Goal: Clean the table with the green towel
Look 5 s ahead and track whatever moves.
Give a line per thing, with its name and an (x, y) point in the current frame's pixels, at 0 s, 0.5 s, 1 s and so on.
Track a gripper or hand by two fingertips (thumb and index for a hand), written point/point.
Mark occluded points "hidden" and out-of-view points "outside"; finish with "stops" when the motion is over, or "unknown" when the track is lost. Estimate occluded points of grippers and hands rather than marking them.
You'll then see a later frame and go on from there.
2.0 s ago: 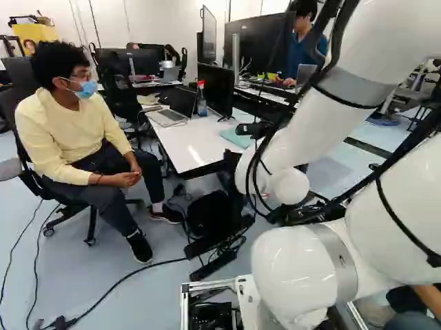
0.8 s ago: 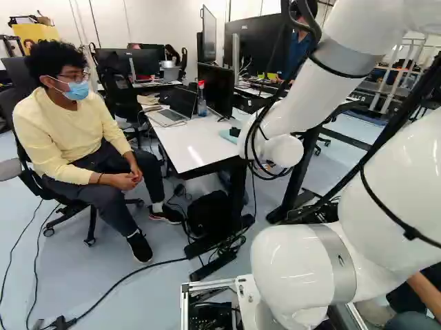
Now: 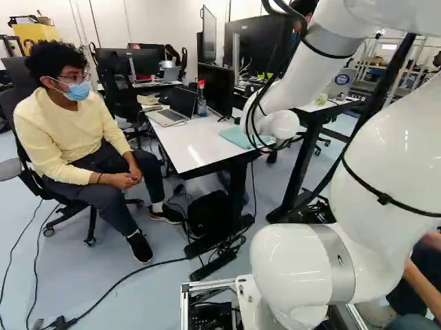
onlooker's left hand: (136, 177)/(137, 181) (136, 177)/(137, 182) (136, 181)/(138, 185) (124, 176)/(126, 180) (112, 171)/(114, 176) (106, 170)/(108, 174) (101, 170)/(104, 174) (96, 169)/(99, 174) stops
onlooker's right hand: (133, 175)/(136, 183) (133, 176)/(136, 183) (132, 177)/(136, 184) (124, 173)/(127, 180) (115, 170)/(118, 177) (111, 169)/(115, 175) (109, 168)/(113, 174) stops
operator's right hand: (405, 232)/(400, 223) (398, 229)/(391, 220) (395, 228)/(388, 218) (394, 227)/(385, 218) (393, 226)/(383, 217) (393, 226)/(382, 217) stops
robot's right gripper: (239, 121)/(266, 122) (237, 119)/(263, 120) (235, 121)/(260, 121) (234, 123)/(257, 123) (232, 124)/(255, 125) (231, 126)/(253, 126) (231, 126)/(253, 127) (231, 129)/(253, 130) (231, 132)/(253, 132) (231, 134)/(253, 134) (232, 136)/(252, 135)

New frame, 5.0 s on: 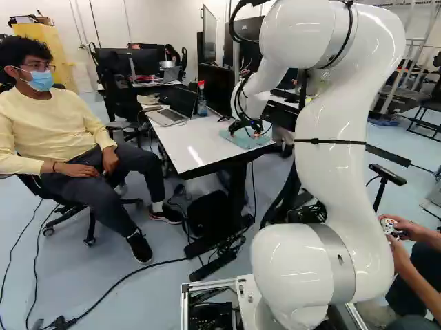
green towel: (245, 136) (245, 136) (245, 136) (245, 136) (245, 135) (244, 135) (244, 135) (244, 134) (243, 134) (242, 132) (240, 129)
robot's right gripper: (232, 136)/(252, 135) (233, 136)/(251, 136) (235, 136)/(249, 136) (237, 136)/(246, 136) (239, 134)/(244, 135) (240, 133)/(243, 133) (240, 133)/(243, 133) (240, 130)/(244, 130) (240, 128)/(244, 128) (241, 125)/(245, 125) (240, 122)/(244, 122)

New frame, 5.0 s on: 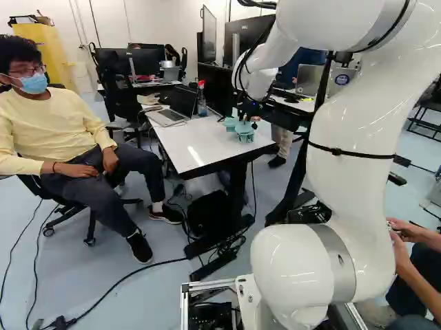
green towel: (240, 129) (236, 122) (232, 118) (227, 117) (221, 118) (215, 121) (209, 124) (203, 124) (196, 124) (190, 124) (188, 127)
onlooker's left hand: (95, 169)/(99, 174) (95, 169)/(99, 174) (94, 168)/(99, 174) (88, 163)/(98, 173) (86, 158)/(97, 170) (87, 155)/(94, 164) (87, 151)/(92, 157) (87, 154)/(92, 160) stops
onlooker's right hand: (106, 167)/(110, 173) (106, 167)/(110, 173) (109, 168)/(114, 172) (97, 162)/(97, 166) (91, 157)/(89, 163) (90, 154)/(87, 161) (90, 151)/(85, 159) (89, 153)/(85, 162) (88, 156)/(85, 164) stops
operator's left hand: (391, 232)/(381, 230) (393, 233)/(383, 232) (397, 234)/(386, 233) (398, 237)/(388, 235) (399, 238)/(389, 236) (399, 239)/(389, 237) (400, 239)/(389, 237) (398, 239)/(388, 237) (397, 238)/(386, 237) (397, 237)/(386, 236) (395, 235)/(384, 235)
operator's right hand: (391, 227)/(385, 219) (392, 227)/(387, 220) (398, 229)/(391, 221) (404, 233)/(396, 224) (407, 235)/(399, 226) (408, 237)/(400, 227) (409, 238)/(402, 228) (406, 238)/(400, 227) (402, 237)/(398, 227) (400, 236)/(396, 225) (397, 233)/(394, 223)
robot's right gripper: (240, 122)/(244, 122) (237, 116)/(241, 116) (233, 110)/(238, 111) (228, 108)/(232, 108) (222, 110)/(226, 110) (215, 112)/(220, 112) (210, 116)/(215, 116) (204, 116)/(208, 115) (196, 116)/(201, 115) (190, 116)/(195, 115) (188, 118)/(193, 118)

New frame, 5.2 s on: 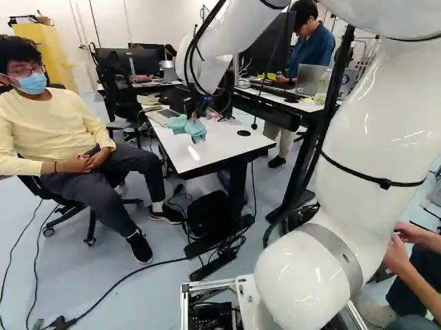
green towel: (187, 128) (185, 131) (184, 135) (184, 142) (184, 146) (184, 147) (184, 148) (185, 149) (186, 151) (183, 151) (179, 149)
operator's right hand: (396, 232)/(393, 223) (393, 229)/(389, 221) (391, 227)/(386, 220) (391, 227)/(383, 220) (391, 227)/(380, 219) (392, 228)/(378, 219) stops
robot's right gripper: (188, 120)/(193, 119) (186, 122)/(190, 122) (183, 126)/(188, 125) (183, 133)/(187, 133) (184, 140)/(188, 139) (184, 141)/(188, 141) (184, 142)/(188, 142) (185, 145)/(189, 145) (186, 149)/(190, 148) (184, 149)/(188, 148) (176, 148)/(180, 147)

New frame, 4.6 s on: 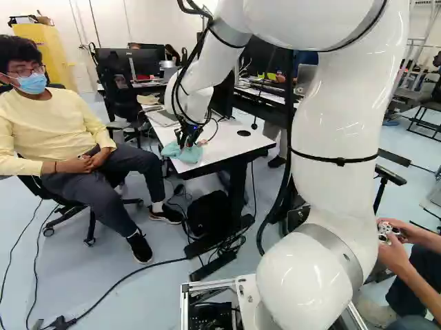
green towel: (182, 151) (178, 148) (184, 148) (190, 147) (194, 147) (195, 153) (189, 150) (183, 148) (182, 146) (188, 144) (194, 146)
robot's right gripper: (182, 149)/(186, 148) (176, 147)/(180, 146) (178, 142)/(182, 141) (187, 141)/(191, 140) (193, 144)/(197, 144) (191, 150)/(196, 149) (181, 151)/(186, 150) (175, 147)/(180, 146) (177, 142)/(181, 141) (185, 139)/(189, 139) (193, 142)/(197, 141)

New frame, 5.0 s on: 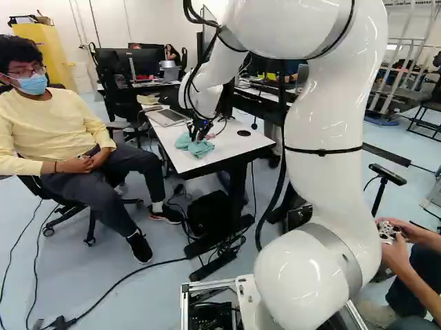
green towel: (194, 146) (196, 150) (189, 155) (185, 154) (183, 153) (181, 146) (181, 141) (181, 135) (181, 131) (182, 126) (183, 124)
operator's right hand: (394, 226)/(377, 220) (394, 227)/(380, 219) (394, 227)/(380, 219) (393, 227)/(378, 220) (393, 227)/(378, 220) (393, 228)/(382, 219) (393, 228)/(387, 221) (393, 228)/(391, 222) (394, 229)/(393, 222) stops
robot's right gripper: (193, 142)/(197, 141) (193, 147)/(197, 146) (185, 151)/(190, 150) (179, 150)/(183, 149) (178, 146)/(183, 145) (178, 139)/(183, 138) (179, 131)/(184, 131) (180, 126)/(184, 126) (181, 123)/(186, 122) (182, 119)/(187, 118) (183, 115)/(188, 115)

